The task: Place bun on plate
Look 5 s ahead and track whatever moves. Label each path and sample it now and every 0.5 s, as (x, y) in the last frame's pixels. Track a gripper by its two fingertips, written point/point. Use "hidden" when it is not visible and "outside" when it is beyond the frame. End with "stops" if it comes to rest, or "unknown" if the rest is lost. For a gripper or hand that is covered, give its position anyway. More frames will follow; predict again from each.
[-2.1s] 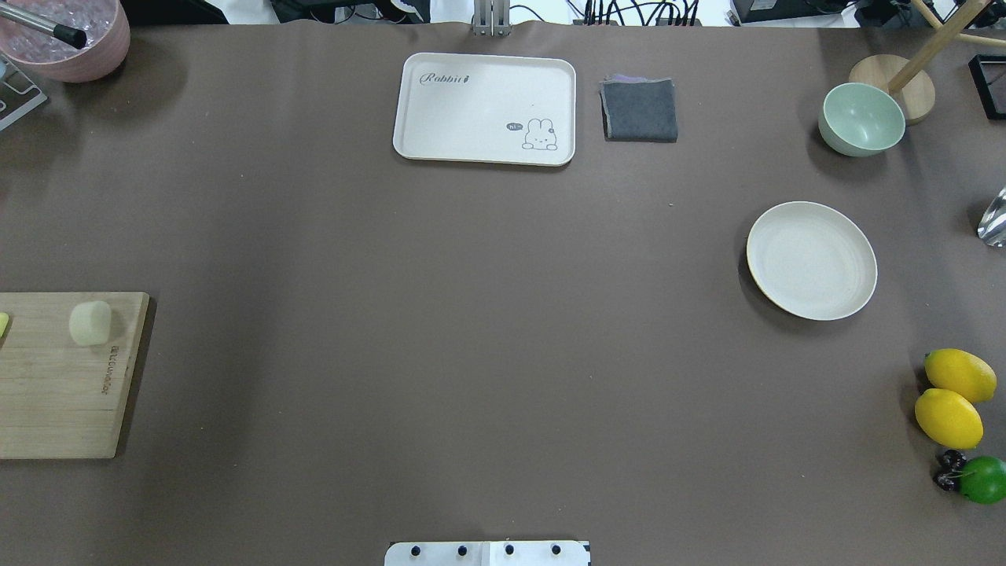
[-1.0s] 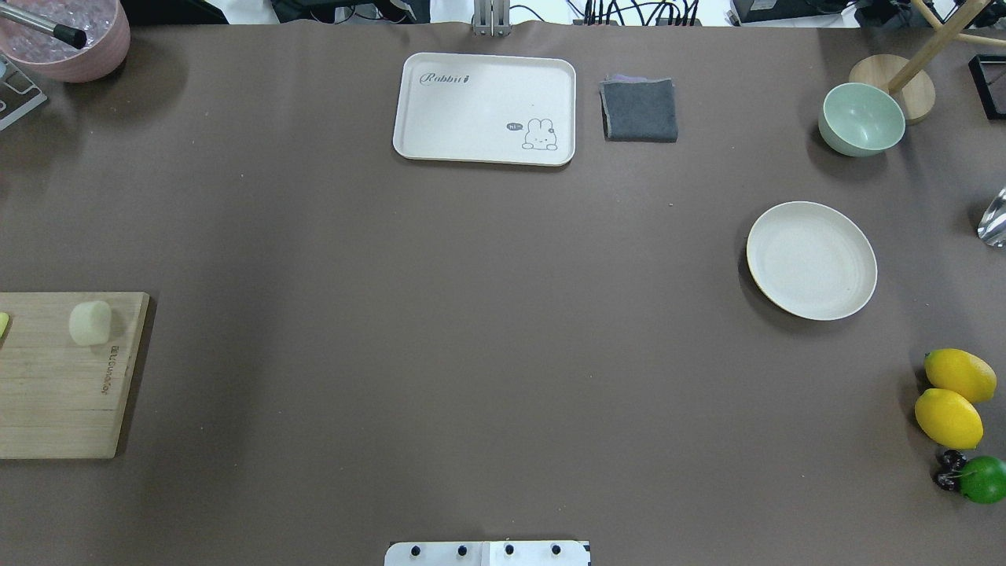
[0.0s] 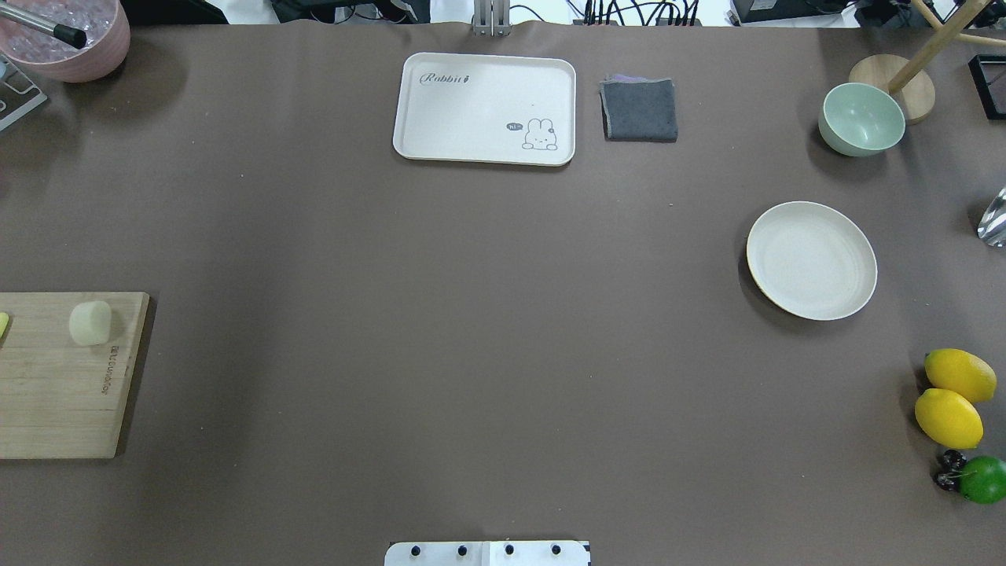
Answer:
robot's right gripper: outside outside outside outside outside (1002, 184)/outside (952, 196)/(1003, 190) (902, 203)/(953, 196) (874, 220)/(923, 216) (855, 236)/(904, 235) (852, 246)/(895, 244)

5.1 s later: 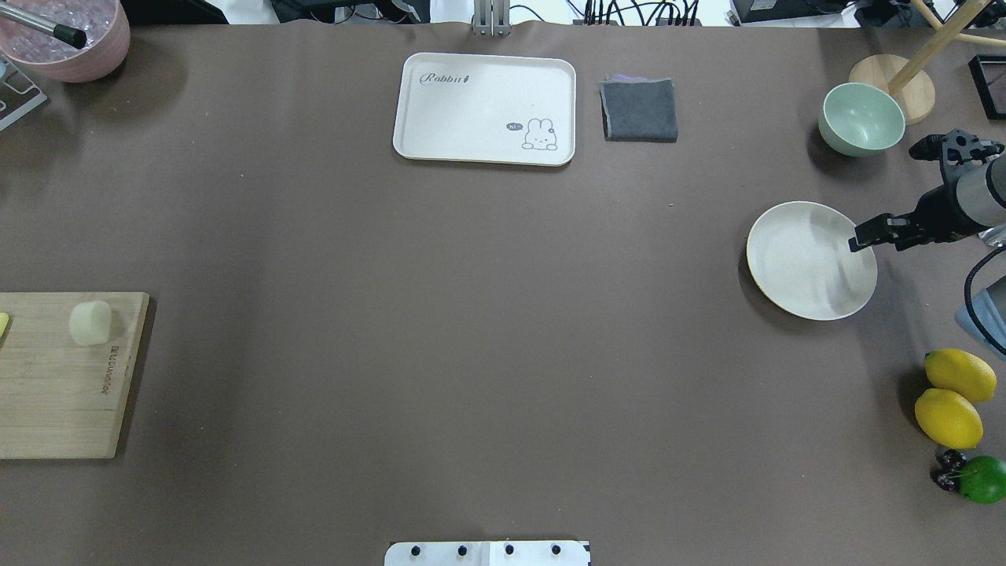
round white plate: (811, 261) (811, 261) (770, 242) (725, 222) (666, 208) (543, 232) (489, 263) (479, 281) stops
robot's left gripper: outside outside outside outside outside/(8, 211) (28, 228)/(84, 224) (41, 235)/(97, 231) (51, 240)/(106, 236) (63, 253)/(119, 249) (44, 279)/(100, 277) (41, 310)/(99, 311)
robot's right gripper: (852, 246)/(895, 245) (865, 248)/(873, 247) (862, 239)/(865, 239) (843, 204)/(845, 204) (727, 205)/(730, 205) (610, 231)/(612, 231) (552, 266)/(554, 266) (541, 283)/(544, 283) (537, 283)/(549, 285) (523, 259)/(572, 268) (538, 218)/(595, 232)

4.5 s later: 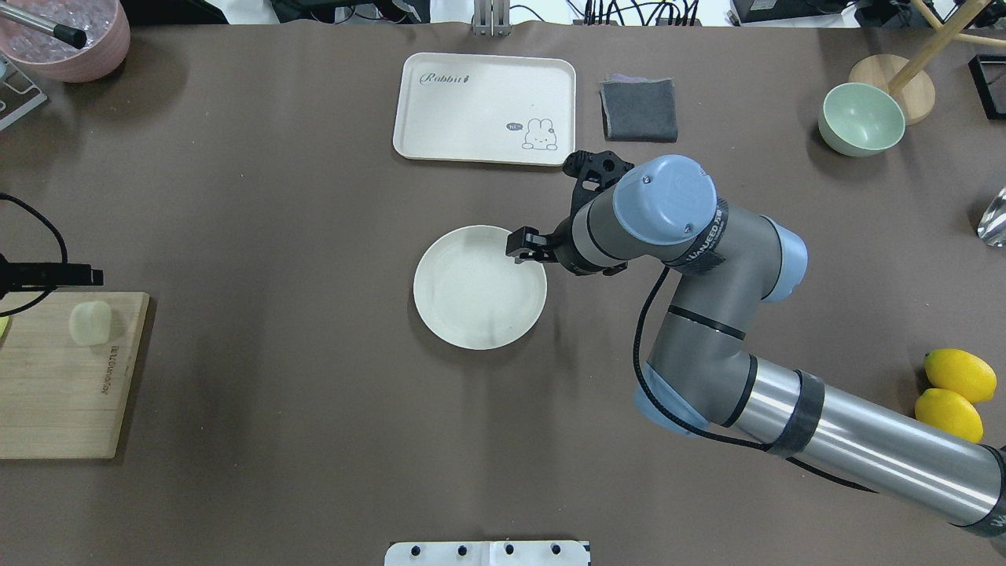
pale steamed bun: (91, 322) (91, 322) (91, 322) (90, 321) (94, 308) (105, 289) (201, 237) (293, 198) (371, 229) (463, 279) (475, 298)
robot's left gripper: (43, 281)/(100, 278) (41, 311)/(100, 312) (55, 323)/(103, 325) (73, 322)/(98, 324) (84, 316)/(102, 317) (90, 292)/(104, 292) (180, 216)/(195, 215) (301, 200)/(317, 199) (396, 244)/(412, 243) (454, 275)/(469, 275) (467, 294)/(482, 295)
robot's right gripper: (523, 257)/(573, 267) (539, 217)/(595, 232) (550, 198)/(607, 215) (581, 177)/(638, 196) (671, 144)/(734, 157) (839, 144)/(907, 141) (969, 180)/outside outside outside stops

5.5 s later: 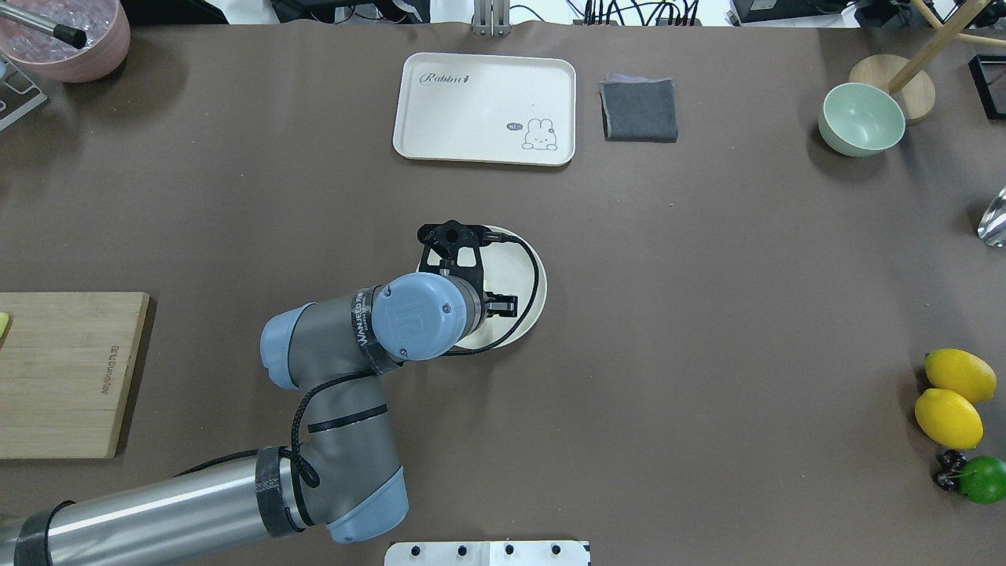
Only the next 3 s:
robot's left gripper: (458, 300)/(494, 302) (410, 232)/(471, 236) (290, 127)/(353, 130) (130, 96)/(197, 103) outside outside outside

